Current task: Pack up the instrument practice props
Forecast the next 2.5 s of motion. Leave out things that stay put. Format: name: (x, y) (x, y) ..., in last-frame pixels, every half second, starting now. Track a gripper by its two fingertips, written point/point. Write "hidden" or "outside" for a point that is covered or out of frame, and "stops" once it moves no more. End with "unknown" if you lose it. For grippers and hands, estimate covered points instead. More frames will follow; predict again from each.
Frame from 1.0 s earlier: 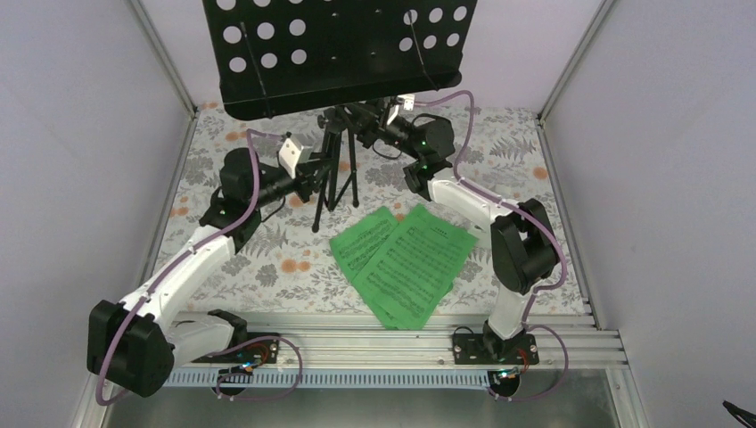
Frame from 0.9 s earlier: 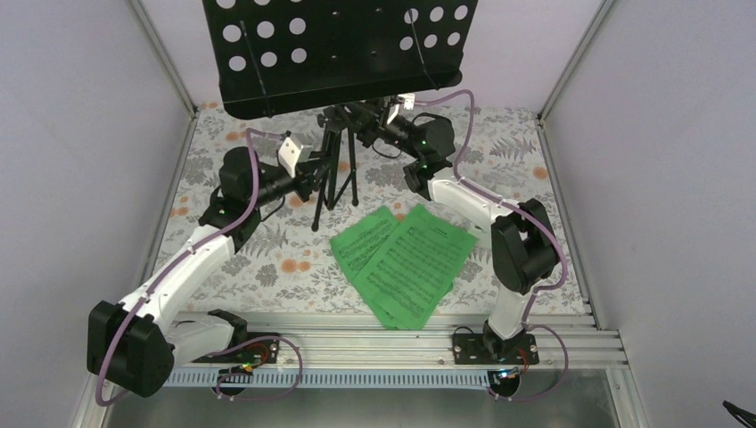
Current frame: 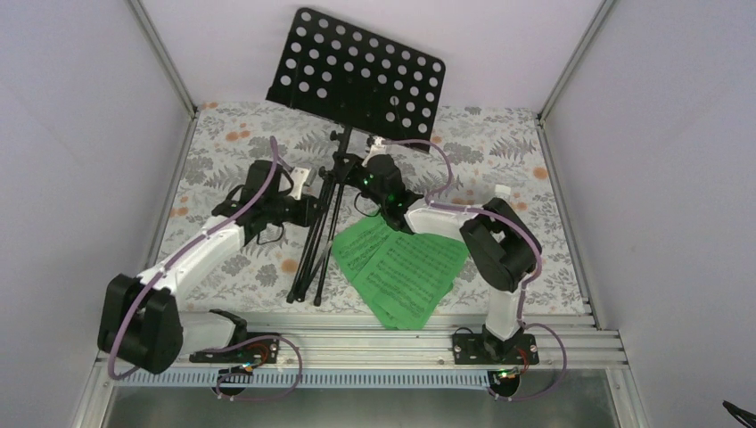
black music stand: (348, 128) (362, 153) (366, 166) stops
robot's left gripper: (323, 205)/(327, 206) (327, 203)/(337, 206) (322, 203)/(339, 210) (318, 192)/(339, 201) (275, 162)/(302, 169) (188, 182)/(222, 173)
robot's right gripper: (336, 155)/(339, 156) (351, 178)/(354, 180) (354, 189)/(357, 192) (344, 173)/(365, 180) (382, 157)/(413, 154) (525, 158)/(556, 175)

